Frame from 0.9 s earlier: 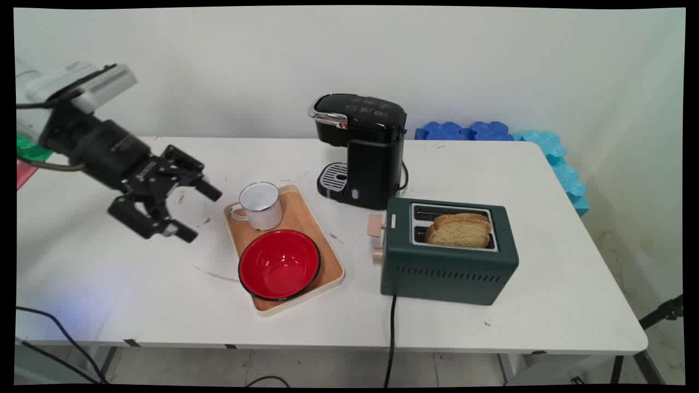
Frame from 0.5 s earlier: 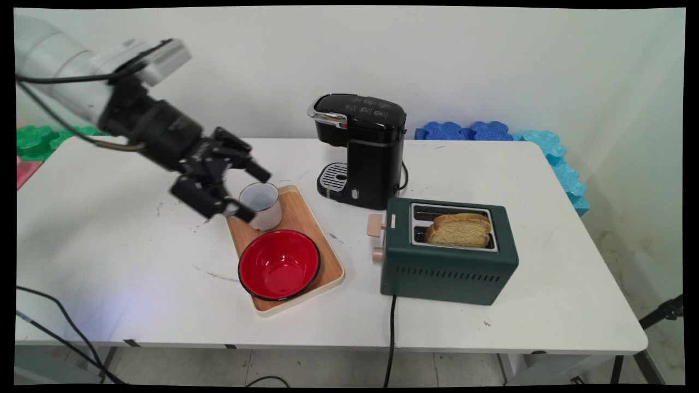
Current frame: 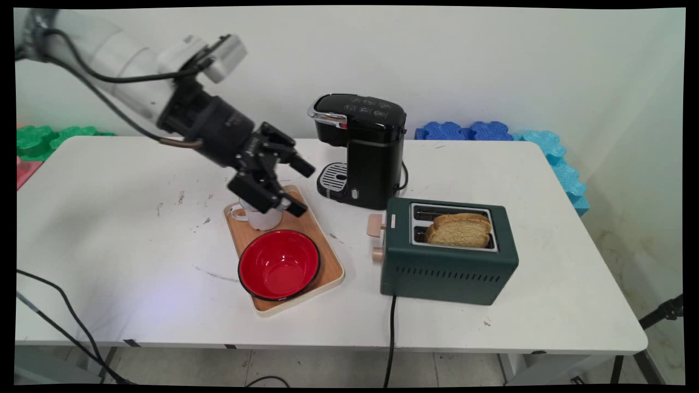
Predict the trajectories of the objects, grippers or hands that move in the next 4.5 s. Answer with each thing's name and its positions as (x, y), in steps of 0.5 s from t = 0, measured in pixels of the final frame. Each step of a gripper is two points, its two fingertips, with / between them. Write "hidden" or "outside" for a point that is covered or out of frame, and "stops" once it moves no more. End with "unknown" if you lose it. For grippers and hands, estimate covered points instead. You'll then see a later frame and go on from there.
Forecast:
pink toaster lever: (375, 225) (375, 225) (375, 225) (375, 225) (374, 226) (374, 229) (374, 232) (374, 235) stops
black robot gripper: (311, 171)/(303, 211) (343, 189)/(336, 218) (354, 203)/(349, 223) (364, 216)/(361, 227) (372, 226)/(370, 231) (375, 227)/(372, 232) (377, 228)/(375, 233) (378, 230)/(376, 235) stops

